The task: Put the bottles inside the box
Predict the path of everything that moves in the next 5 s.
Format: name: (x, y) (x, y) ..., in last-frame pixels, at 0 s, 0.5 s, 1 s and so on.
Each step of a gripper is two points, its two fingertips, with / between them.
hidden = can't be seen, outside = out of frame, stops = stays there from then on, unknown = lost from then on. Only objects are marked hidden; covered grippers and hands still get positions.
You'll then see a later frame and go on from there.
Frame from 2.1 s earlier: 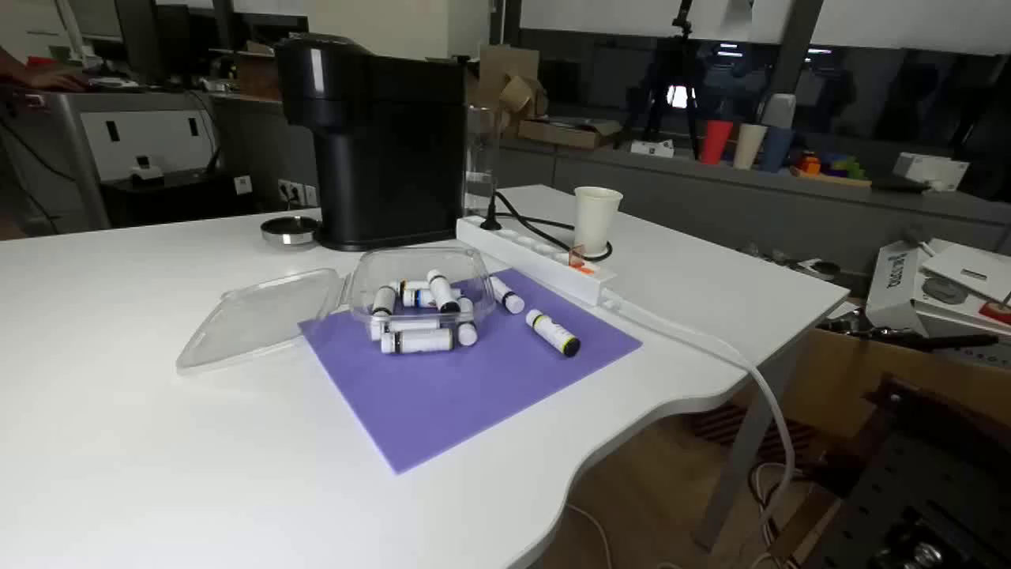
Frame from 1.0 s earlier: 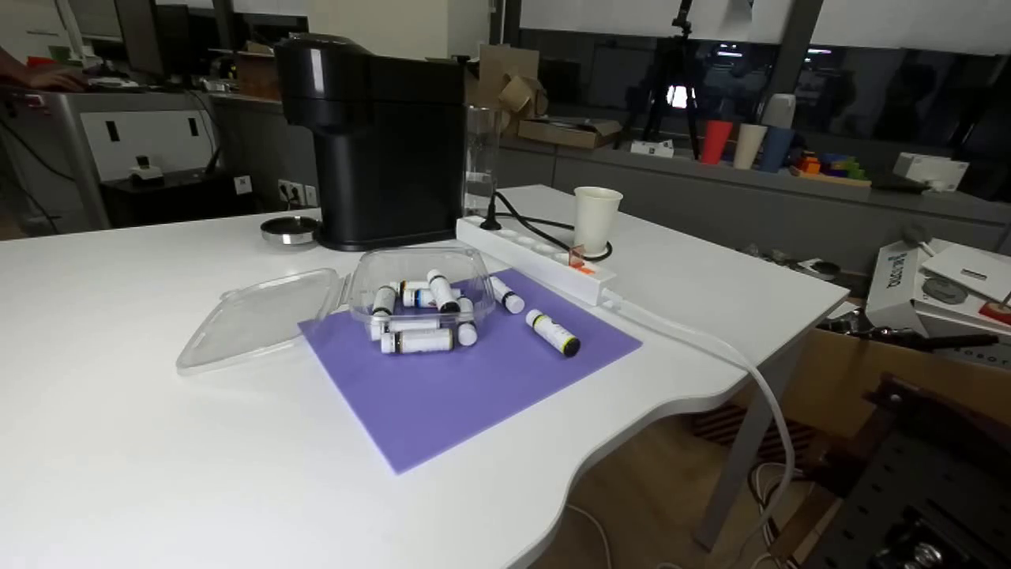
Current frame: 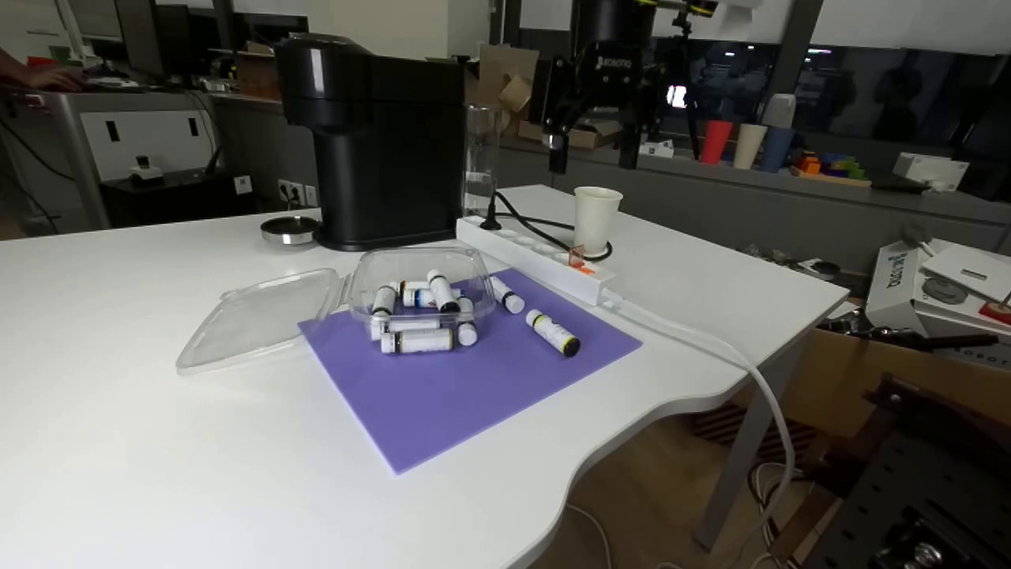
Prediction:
white bottle with yellow band and black end: (553, 332) (553, 332) (553, 332) (553, 332) (553, 332) (545, 311) (512, 236) (466, 204) (460, 232) (465, 268) (467, 289)
gripper: (623, 166)/(560, 171) (618, 243)/(564, 262) (616, 292)/(564, 317) (605, 310)/(555, 335) (584, 326)/(554, 342) (558, 315)/(544, 321) (525, 234)/(508, 237) (477, 202)/(459, 203) (471, 231)/(453, 233) (478, 268)/(460, 271) (476, 278)/(458, 281)

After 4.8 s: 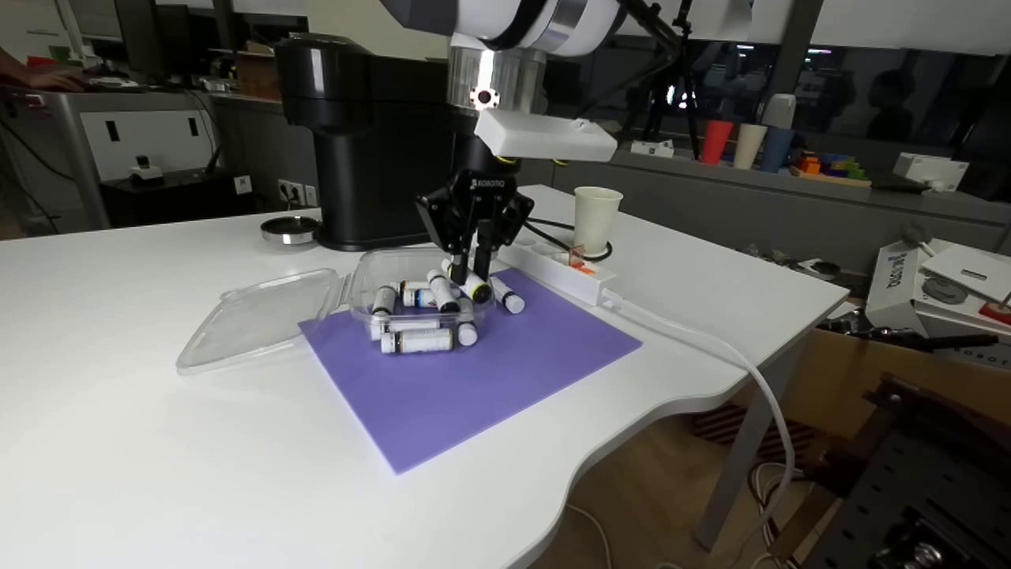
white bottle with yellow band and black end: (466, 281) (469, 301) (469, 302) (469, 302) (469, 302) (469, 302) (469, 302) (462, 302) stops
gripper: (478, 277)/(460, 281) (482, 270)/(445, 276) (488, 218)/(425, 223) (535, 197)/(477, 202) (572, 228)/(520, 239) (576, 233)/(527, 248) (576, 272)/(532, 293) (556, 285)/(512, 309) (542, 278)/(498, 301) (531, 288)/(509, 299) (527, 295)/(514, 302)

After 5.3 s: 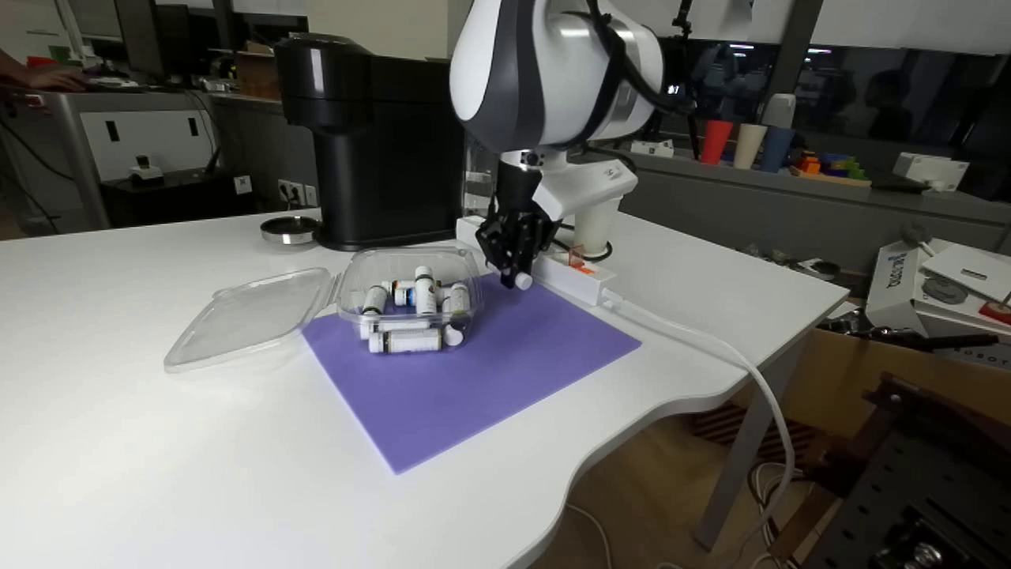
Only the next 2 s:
white bottle with white cap: (510, 272) (482, 236) (463, 257) (444, 283) (424, 299)
gripper: (521, 278)/(509, 284) (495, 239)/(481, 245) (472, 255)/(458, 261) (460, 279)/(443, 287) (467, 272)/(424, 293)

